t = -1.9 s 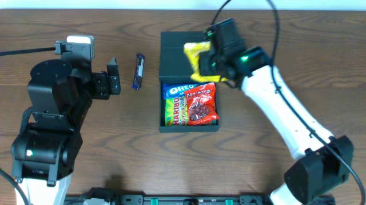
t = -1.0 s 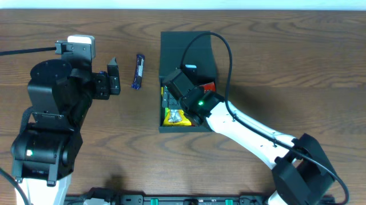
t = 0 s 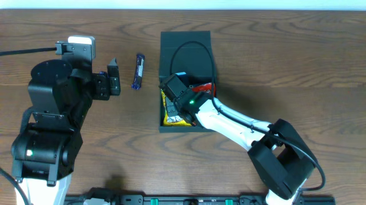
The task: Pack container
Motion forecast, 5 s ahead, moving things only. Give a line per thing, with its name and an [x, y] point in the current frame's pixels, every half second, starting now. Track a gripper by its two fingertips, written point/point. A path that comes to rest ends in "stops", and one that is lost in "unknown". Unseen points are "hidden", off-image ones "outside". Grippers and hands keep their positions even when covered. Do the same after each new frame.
dark blue candy bar: [138, 71] [138, 71] [138, 71] [138, 71] [138, 71] [137, 72] [140, 74] [155, 80] [163, 98] [166, 104] [166, 104]
left gripper: [64, 59]/[114, 58] [76, 62]/[124, 66] [103, 64]/[139, 68] [120, 70]/[147, 75] [128, 71]/[144, 74] [133, 71]/[141, 73] [137, 74]/[144, 75] [151, 80]/[160, 81] [160, 96]/[169, 97] [155, 93]/[173, 95] [82, 68]/[115, 69]
right gripper: [170, 107]/[178, 102] [184, 71]/[195, 65] [214, 50]/[224, 48] [222, 44]/[231, 44] [222, 43]/[231, 43] [226, 41]/[235, 42] [242, 34]/[251, 36] [255, 27]/[263, 30] stops

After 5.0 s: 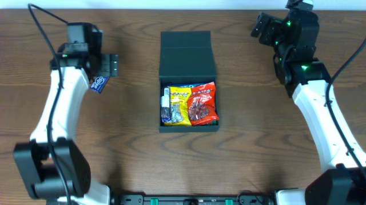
blue Eclipse gum pack: [100, 81] [100, 81] [100, 81] [100, 81] [99, 82] hidden [161, 86] [181, 103] [187, 109] stops
left gripper: [82, 68]/[116, 68] [88, 74]/[113, 79] [90, 78]/[108, 83] [93, 79]/[107, 84] [93, 81]/[105, 83] [100, 68]/[113, 68] [144, 80]/[156, 83] [175, 100]/[188, 104] [175, 90]/[191, 96] [138, 47]/[156, 50] [117, 37]/[132, 37]
right gripper: [254, 26]/[262, 28] [254, 26]/[262, 28] [254, 26]/[262, 28] [254, 26]/[262, 28] [254, 26]/[262, 28] [265, 24]/[273, 28] [271, 23]/[279, 27] [272, 23]/[280, 27] [268, 31]/[276, 35] [253, 48]/[258, 46] [239, 63]/[241, 60]

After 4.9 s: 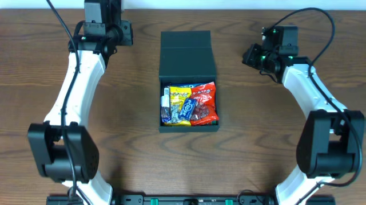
dark green box with hinged lid: [188, 82] [188, 82] [188, 82] [188, 81] [188, 73] [188, 80] [189, 91] [189, 101] stops
left gripper: [111, 33]/[129, 33] [140, 52]/[145, 53] [156, 58]/[157, 61] [160, 60]/[161, 62] [159, 48]/[160, 50] [154, 49]/[155, 51] [147, 53]/[148, 56] [140, 58]/[142, 61] [119, 89]/[128, 92] [91, 131]/[117, 137] [71, 151]/[127, 165]
right gripper: [243, 62]/[245, 59] [221, 67]/[222, 65] [215, 68]/[216, 66] [213, 63]/[214, 61] [215, 52]/[216, 49] [217, 51]/[217, 48] [219, 51]/[219, 49] [220, 52]/[220, 50] [229, 58]/[231, 55] [233, 78]/[235, 76] [226, 102]/[228, 100]

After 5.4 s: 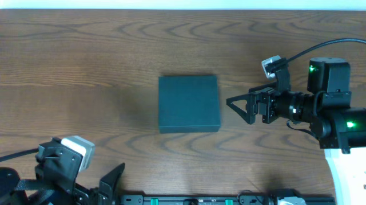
left gripper: [69, 150]/[125, 163] [64, 135]/[112, 137] [67, 125]/[108, 118] [73, 126]/[110, 119] stops
right gripper: [226, 102]/[228, 100] [226, 102]/[228, 100] [226, 102]/[228, 100] [226, 102]/[228, 100] [226, 102]/[228, 100] [227, 102]/[228, 99] [232, 108]/[251, 96] [234, 128]/[264, 112] [234, 138]/[263, 123] stops

